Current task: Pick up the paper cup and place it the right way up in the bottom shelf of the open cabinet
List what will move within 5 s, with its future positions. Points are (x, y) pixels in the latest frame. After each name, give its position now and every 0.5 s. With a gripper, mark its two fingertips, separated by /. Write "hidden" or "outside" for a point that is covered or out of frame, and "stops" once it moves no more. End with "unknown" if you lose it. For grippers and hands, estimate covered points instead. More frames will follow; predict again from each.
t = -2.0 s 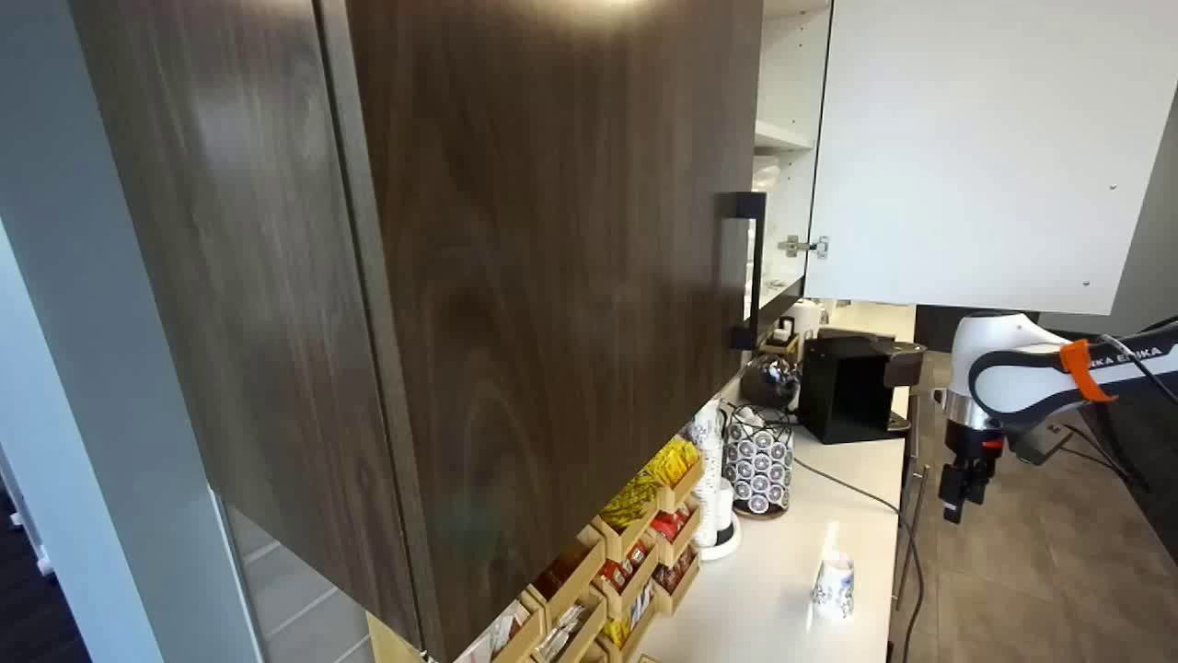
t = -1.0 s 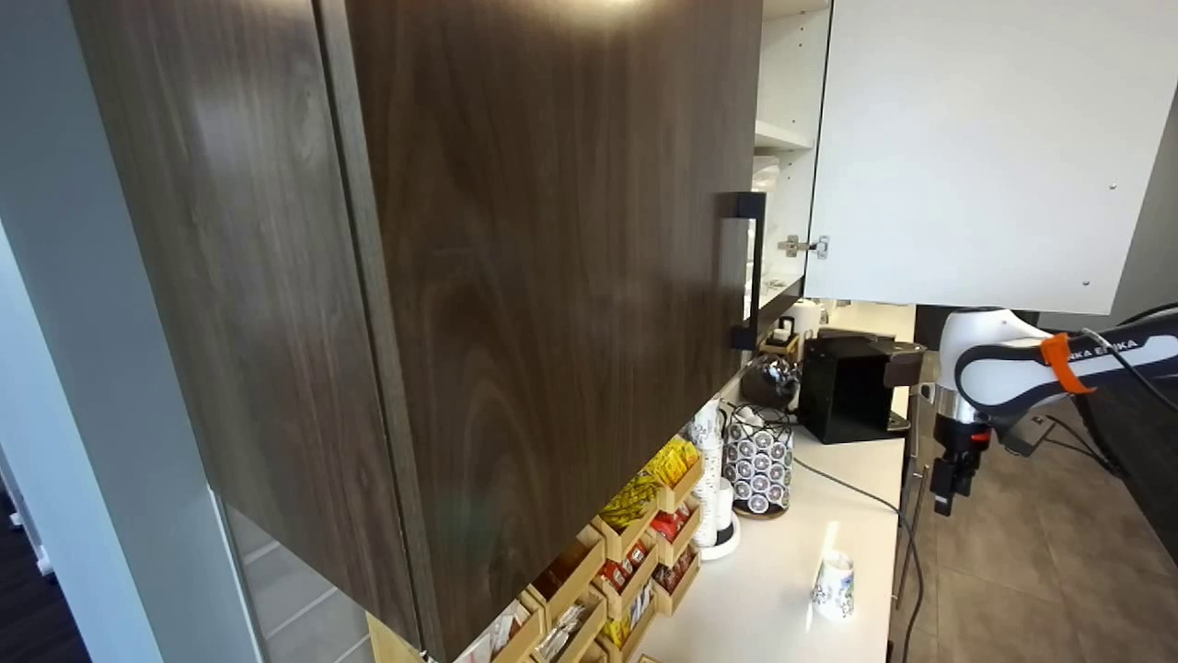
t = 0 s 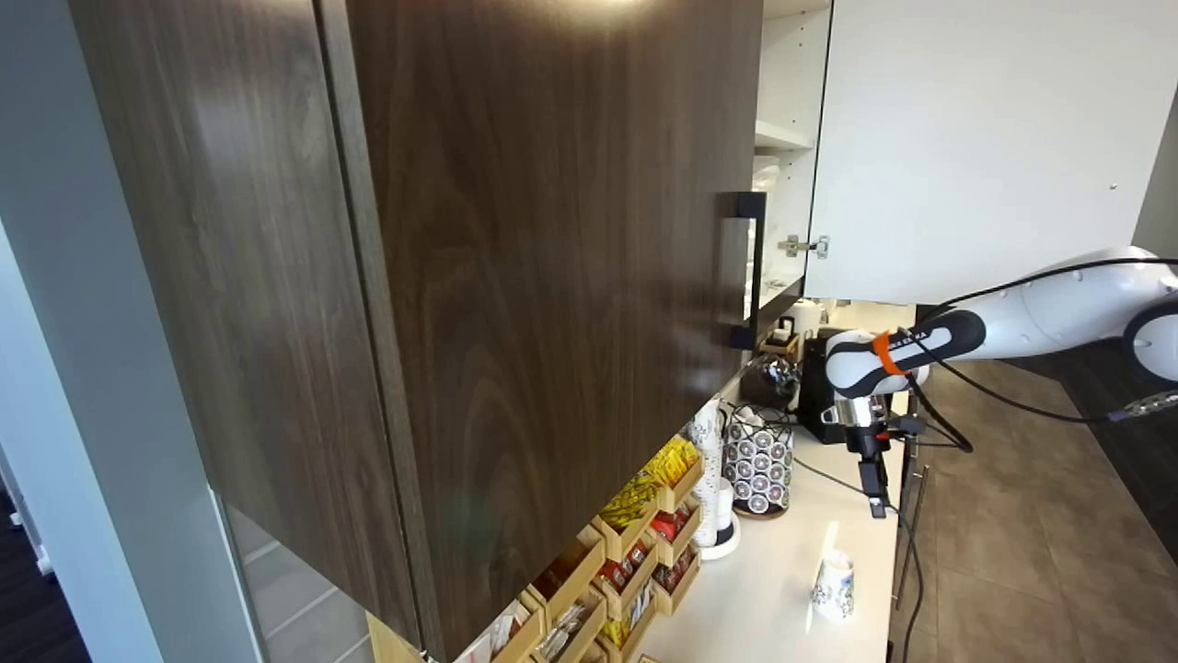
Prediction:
gripper: (886, 507)/(882, 518) (884, 514)/(879, 524) (883, 513)/(878, 523) (873, 536)/(859, 550) (866, 550)/(850, 567) (867, 550)/(851, 567) (859, 555)/(843, 572) (848, 551)/(835, 570) (846, 552)/(833, 572) (847, 560)/(834, 579) (847, 564)/(837, 577)

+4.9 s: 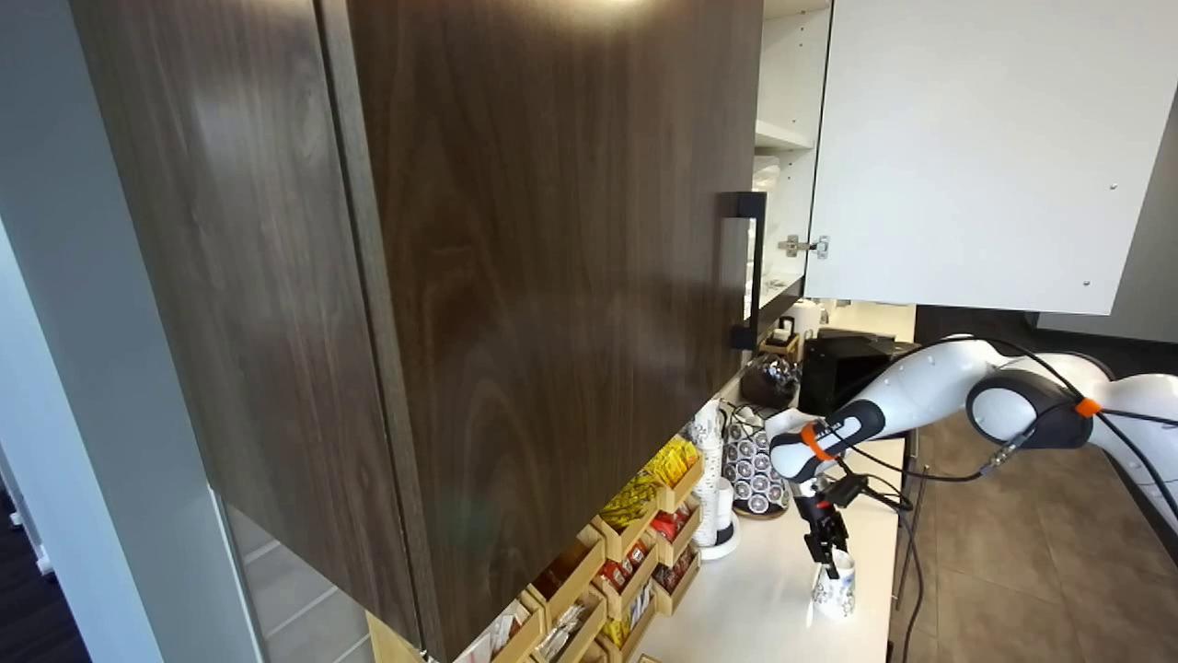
patterned paper cup: (834, 586) (832, 581) (821, 572) (808, 566) (795, 568) (791, 577) (793, 600) (801, 623) (804, 630) (799, 618) (793, 604)
gripper: (847, 563)/(837, 578) (849, 562)/(840, 574) (842, 550)/(837, 559) (828, 552)/(824, 557) (812, 560)/(808, 564) (812, 558)/(807, 566) (818, 551)/(812, 559) (812, 546)/(796, 557) (818, 557)/(796, 575) (815, 558)/(793, 576) (803, 571)/(777, 594)

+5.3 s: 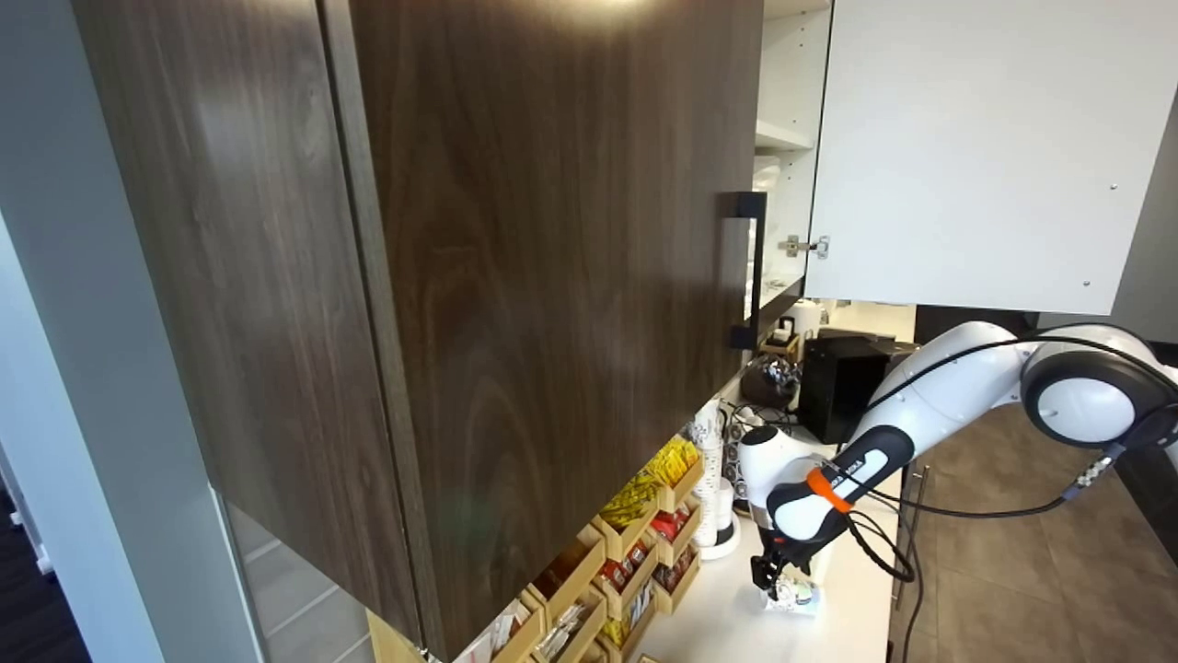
patterned paper cup: (790, 593) (788, 588) (791, 593) (796, 604) (808, 606) (803, 579) (796, 547) (796, 513) (780, 498) (753, 462) (779, 424)
gripper: (804, 573)/(775, 597) (802, 567)/(768, 587) (803, 557)/(767, 573) (797, 563)/(764, 575) (801, 573)/(789, 578) (801, 560)/(800, 560) (797, 515)/(795, 515) (805, 485)/(804, 485) (781, 465)/(780, 465) (758, 429)/(758, 429) (786, 394)/(785, 394)

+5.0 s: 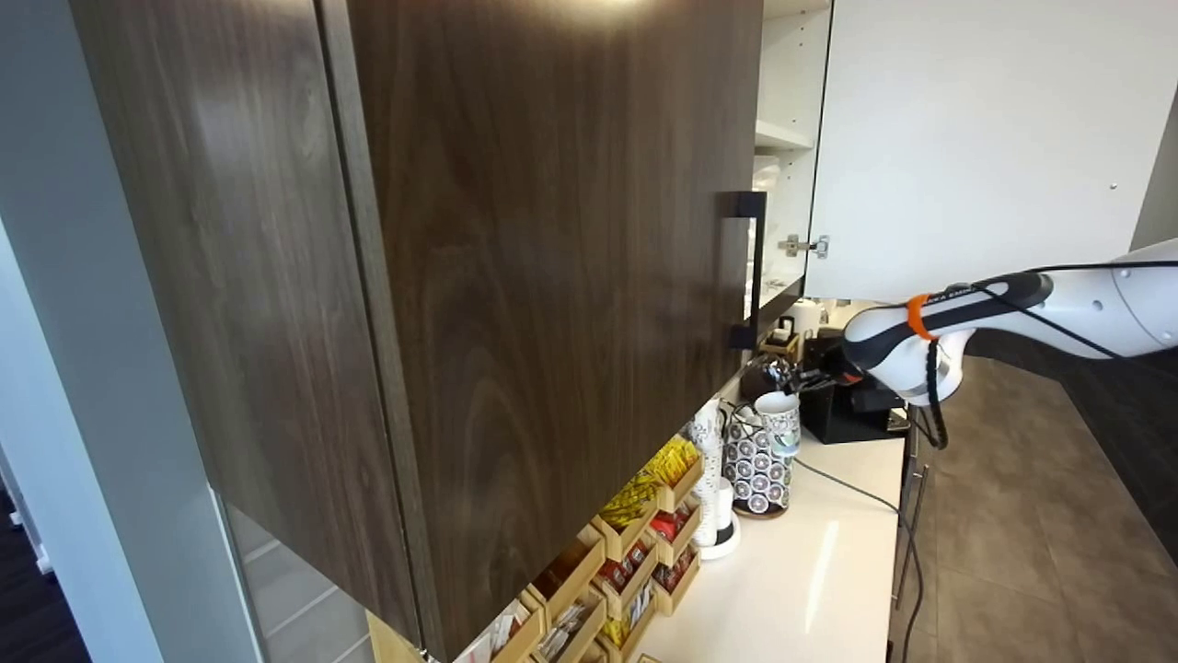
patterned paper cup: (779, 424) (816, 416) (821, 405) (822, 374) (823, 337) (816, 307) (806, 281) (793, 263) (781, 261) (774, 260) (768, 260)
gripper: (786, 394)/(785, 394) (820, 386)/(820, 386) (825, 375)/(824, 375) (827, 344)/(827, 344) (831, 308)/(831, 308) (828, 280)/(828, 280) (818, 247)/(818, 247) (806, 235)/(806, 235) (790, 232)/(790, 232) (784, 235)/(783, 235) (779, 239)/(774, 235)

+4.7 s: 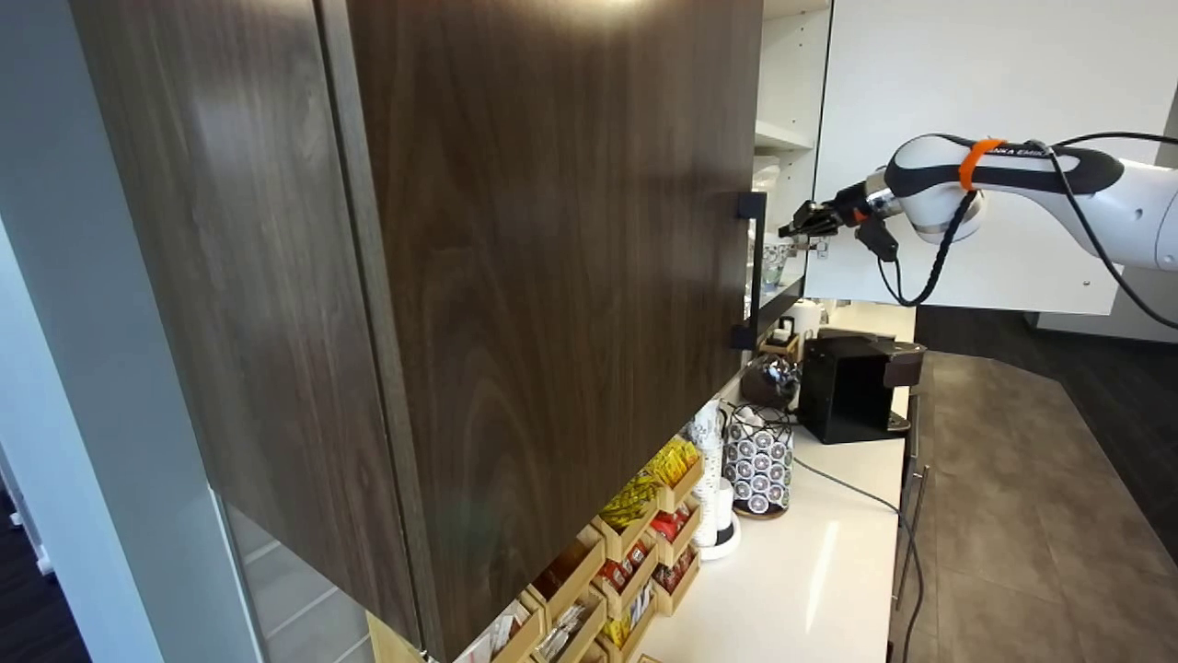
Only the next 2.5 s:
gripper: (781, 236)/(780, 236) (782, 238)/(772, 232) (806, 228)/(785, 216) (832, 226)/(815, 217) (856, 232)/(842, 225) (862, 234)/(849, 228)

